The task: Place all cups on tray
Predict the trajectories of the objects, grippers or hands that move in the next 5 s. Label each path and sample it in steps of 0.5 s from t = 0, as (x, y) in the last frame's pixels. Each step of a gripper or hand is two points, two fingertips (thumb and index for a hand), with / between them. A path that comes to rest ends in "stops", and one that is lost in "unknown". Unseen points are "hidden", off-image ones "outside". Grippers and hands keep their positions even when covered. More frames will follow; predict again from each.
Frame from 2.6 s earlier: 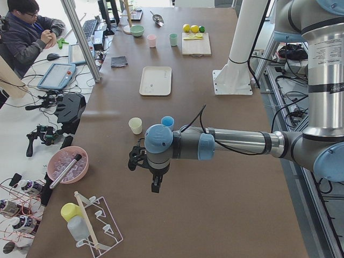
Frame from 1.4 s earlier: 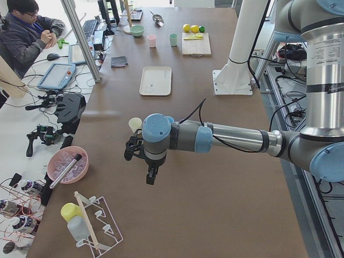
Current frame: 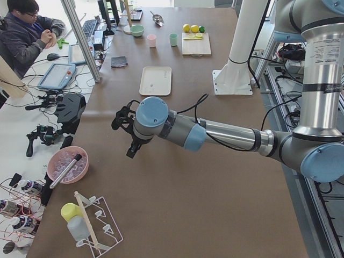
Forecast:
pale yellow cup: hidden hidden (137, 126) (137, 126) (137, 126) (137, 126) (136, 122) (135, 118) (134, 112) (141, 97) (146, 83)
robot's left gripper: (132, 152)/(143, 134) (123, 143)/(136, 127) (126, 138)/(134, 121) (130, 129)/(134, 114) (129, 134)/(134, 120) (129, 135)/(134, 122) (130, 137)/(135, 126) (135, 134)/(137, 130) (132, 118)/(132, 117) (139, 94)/(139, 94) (144, 88)/(144, 88)
robot's right gripper: outside (157, 3)/outside (155, 13)/(153, 9) (156, 24)/(155, 19) (157, 26)/(156, 21) stops

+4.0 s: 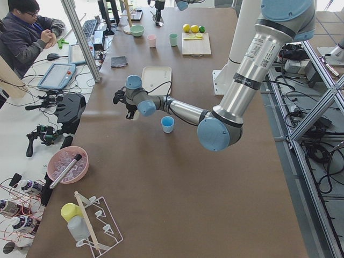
pale yellow cup: (134, 113) (140, 97) (146, 83) stops
blue cup: (168, 124) (168, 124) (168, 124) (168, 124) (168, 124) (168, 124) (168, 124) (168, 124) (168, 124) (167, 117) (166, 102)
robot's left gripper: (132, 118)/(132, 118) (138, 95)/(138, 95) (144, 88)/(144, 88) (145, 89)/(146, 85) (137, 91)/(140, 80) (148, 110)/(154, 99) (156, 132)/(163, 120) (162, 134)/(168, 122) (165, 135)/(169, 125) (166, 126)/(166, 125) (161, 106)/(161, 106)

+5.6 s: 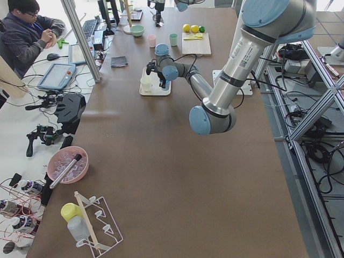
pink cup: (152, 41) (152, 41) (152, 41) (152, 41) (152, 41) (152, 41) (152, 41) (151, 43) (148, 50) (148, 57) (150, 64)
robot's left gripper: (164, 89)/(164, 88) (163, 87)/(164, 87) (160, 89)/(162, 82) (144, 98)/(148, 88) (133, 120)/(141, 109) (133, 124)/(141, 113) stops
robot's right gripper: (157, 28)/(157, 23) (157, 28)/(157, 23) (157, 28)/(157, 23) (154, 31)/(154, 26) (152, 34)/(152, 29) (152, 39)/(152, 34) (153, 42)/(152, 37) (151, 41)/(151, 40) (147, 45)/(147, 45) (150, 58)/(150, 58) (152, 65)/(152, 65)

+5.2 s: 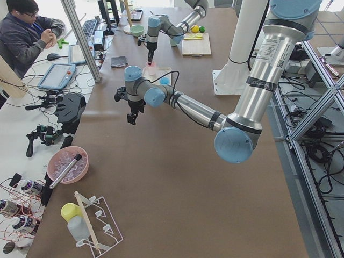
green cup: (173, 40) (173, 40) (173, 40) (173, 40) (173, 40) (173, 40) (172, 40) (168, 49) (163, 59) (163, 65) (162, 69)
hand on the left: (50, 31)/(53, 34) (51, 30)/(54, 33) (53, 30)/(56, 33) (54, 30)/(57, 34) (55, 31)/(59, 35) (55, 31)/(59, 35) (54, 31)/(59, 35) (57, 35)/(61, 38) (60, 39)/(63, 42) stops
hand on the right: (51, 34)/(46, 47) (52, 34)/(46, 47) (52, 36)/(47, 46) (53, 37)/(48, 46) (53, 37)/(48, 46) (53, 37)/(48, 46) (53, 37)/(48, 46) (50, 36)/(47, 43) (47, 35)/(45, 39) (38, 18)/(35, 18) (32, 8)/(28, 5)
robot's right gripper: (150, 65)/(150, 63) (149, 53)/(150, 47) (165, 38)/(164, 32) (174, 35)/(172, 30) (173, 37)/(171, 32) (173, 39)/(171, 36) (172, 39)/(172, 39) (167, 41)/(167, 41) (163, 58)/(163, 57) (162, 66)/(162, 65) (161, 66)/(161, 62)

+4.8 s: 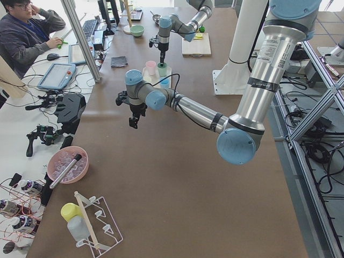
robot's left gripper: (136, 128)/(143, 117) (136, 127)/(143, 116) (135, 128)/(143, 116) (125, 143)/(135, 130) (123, 178)/(134, 160) (140, 207)/(147, 186) (140, 205)/(145, 184) (148, 209)/(152, 187) (149, 204)/(153, 183) (152, 202)/(156, 181) (152, 202)/(156, 181)
robot's right gripper: (162, 67)/(162, 64) (156, 59)/(156, 54) (154, 29)/(153, 24) (165, 7)/(162, 2) (179, 8)/(177, 3) (177, 10)/(175, 6) (176, 6)/(174, 2) stops

